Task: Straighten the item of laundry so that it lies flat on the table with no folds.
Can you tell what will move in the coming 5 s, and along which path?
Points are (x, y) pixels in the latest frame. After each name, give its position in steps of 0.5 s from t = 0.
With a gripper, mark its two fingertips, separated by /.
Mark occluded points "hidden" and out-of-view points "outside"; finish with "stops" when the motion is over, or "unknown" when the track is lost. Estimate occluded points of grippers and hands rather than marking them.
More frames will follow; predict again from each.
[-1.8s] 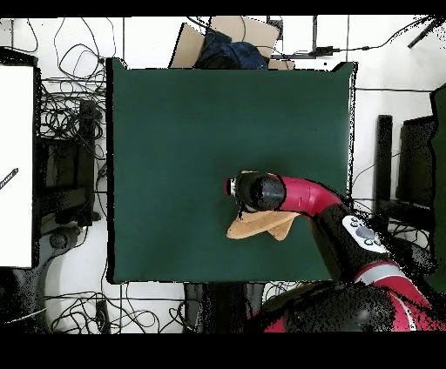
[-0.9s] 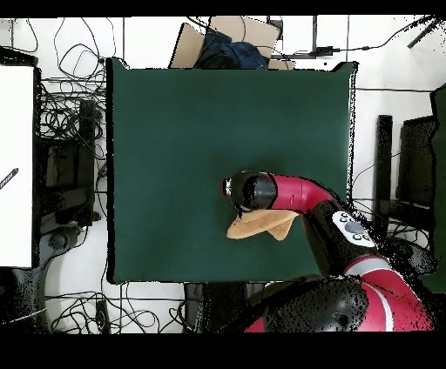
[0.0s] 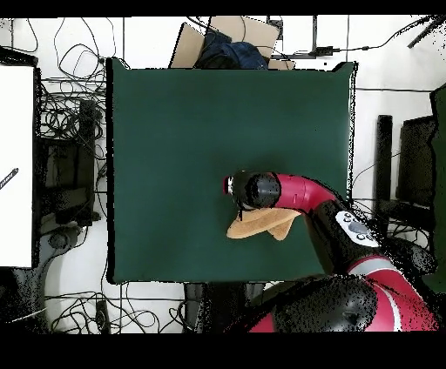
gripper: (228, 183)/(241, 182) (228, 183)/(240, 182) (229, 182)/(241, 181) (237, 181)/(237, 181) (237, 181)/(237, 181) (227, 181)/(238, 180) (227, 181)/(239, 180) (229, 181)/(241, 180) (233, 182)/(246, 181) stops

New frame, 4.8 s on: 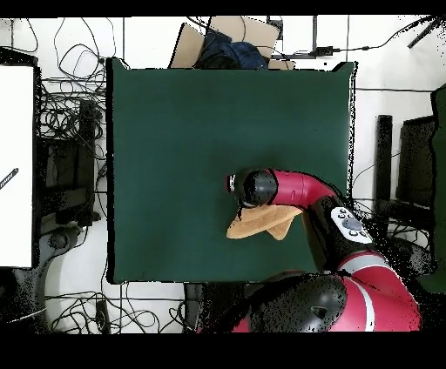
gripper: (233, 182)/(245, 181) (243, 180)/(243, 180) (243, 180)/(243, 180) (235, 180)/(247, 179) (235, 180)/(247, 179) (235, 180)/(247, 179) (235, 180)/(248, 179) (247, 179)/(247, 179) stops

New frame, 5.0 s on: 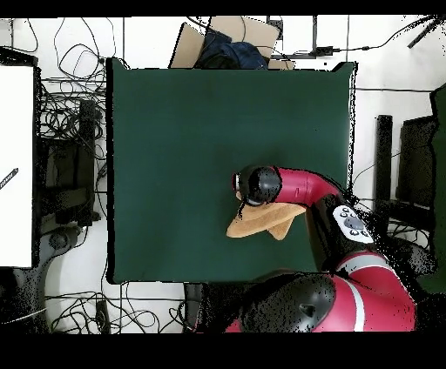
tan towel: (263, 206) (262, 209) (257, 212) (235, 206) (219, 196) (215, 197) (212, 196) stops
gripper: (246, 181)/(246, 181) (243, 188)/(243, 188) (234, 188)/(234, 188) (208, 178)/(208, 178) (192, 172)/(192, 172) (183, 178)/(183, 178) (179, 180)/(185, 180) (175, 180)/(189, 180) (179, 176)/(193, 176) (190, 179)/(204, 180) (205, 189)/(218, 191)

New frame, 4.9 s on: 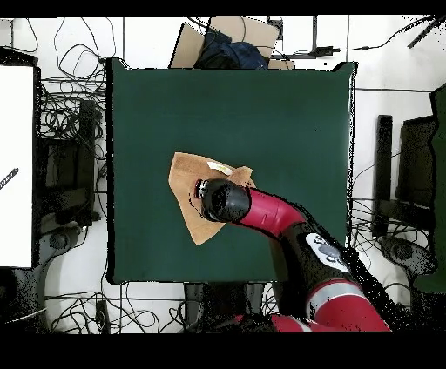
tan towel: (210, 194) (210, 194) (210, 194) (210, 195) (210, 195) (208, 193) (207, 187) (206, 190) (205, 199) (206, 203) (207, 205)
gripper: (203, 187)/(217, 189) (212, 194)/(224, 197) (216, 198)/(228, 201) (216, 200)/(224, 202) (217, 201)/(217, 201) (213, 199)/(213, 199) (213, 189)/(213, 189) (211, 200)/(211, 200) (209, 212)/(209, 212) (213, 213)/(213, 213) (215, 218)/(216, 218)

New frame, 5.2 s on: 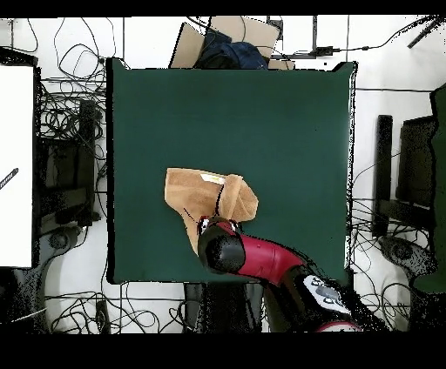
gripper: (210, 217)/(221, 218) (208, 217)/(221, 219) (208, 218)/(221, 219) (212, 219)/(226, 221) (216, 210)/(229, 212) (215, 205)/(228, 206) (213, 201)/(226, 203) (214, 201)/(226, 203) (217, 194)/(230, 196) (223, 180)/(237, 182) (223, 176)/(236, 178)

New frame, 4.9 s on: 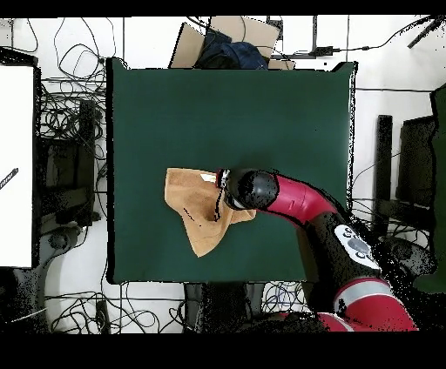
gripper: (224, 177)/(236, 179) (221, 178)/(234, 179) (220, 179)/(232, 181) (226, 179)/(226, 179) (226, 177)/(226, 177) (222, 172)/(235, 173) stops

